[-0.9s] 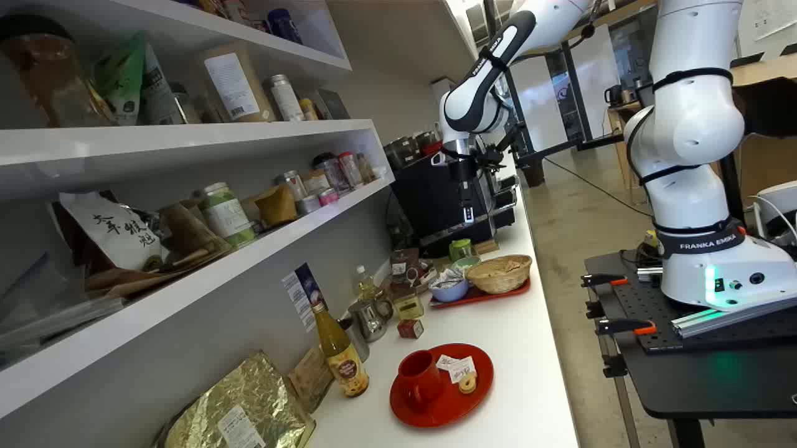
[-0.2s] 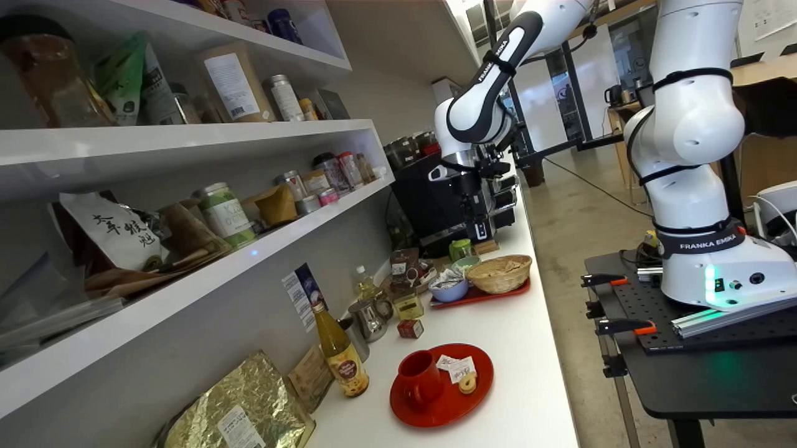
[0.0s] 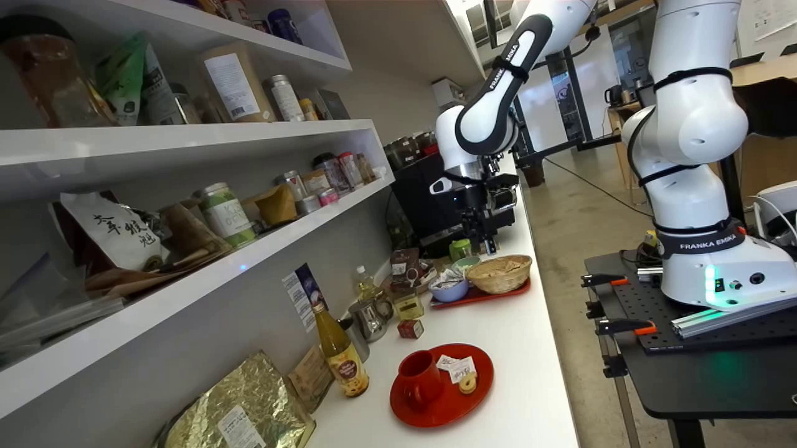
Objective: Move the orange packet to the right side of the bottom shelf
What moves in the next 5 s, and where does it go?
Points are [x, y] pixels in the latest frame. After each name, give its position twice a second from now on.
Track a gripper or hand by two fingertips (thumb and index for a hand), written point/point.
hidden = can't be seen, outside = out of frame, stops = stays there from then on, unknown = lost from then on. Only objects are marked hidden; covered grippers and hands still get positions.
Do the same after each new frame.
orange Tim Hortons packet: hidden hidden hidden hidden hidden hidden [357, 447] [349, 447] [351, 447] [370, 428] [395, 370]
gripper: [476, 252]/[491, 256] [474, 298]/[499, 308] [467, 349]/[495, 372] [438, 401]/[455, 437] outside outside outside outside outside [380, 445]/[380, 446] [413, 377]/[414, 378]

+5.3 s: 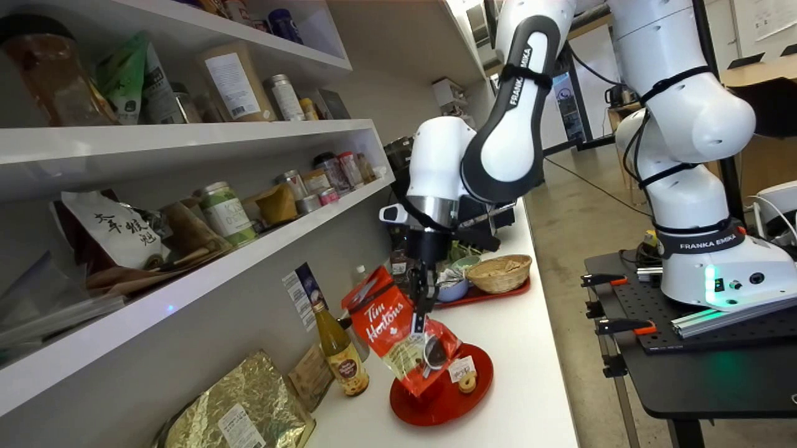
orange Tim Hortons packet: [402, 331] [407, 262] [413, 193] [402, 154] [375, 153] [356, 160] [351, 162] [345, 165] stops
human hand: outside outside [768, 35]/[755, 44] [752, 44]/[738, 55] [750, 50]/[738, 61] [760, 50]/[748, 59] outside outside outside outside outside
gripper: [414, 334]/[414, 335] [401, 246]/[401, 246] [417, 189]/[416, 189] [407, 149]/[407, 149] [376, 152]/[376, 152] [355, 163]/[355, 162] [347, 168]/[346, 168] [348, 170]/[345, 170] [359, 162]/[348, 165] [385, 152]/[376, 150] [410, 142]/[404, 137]

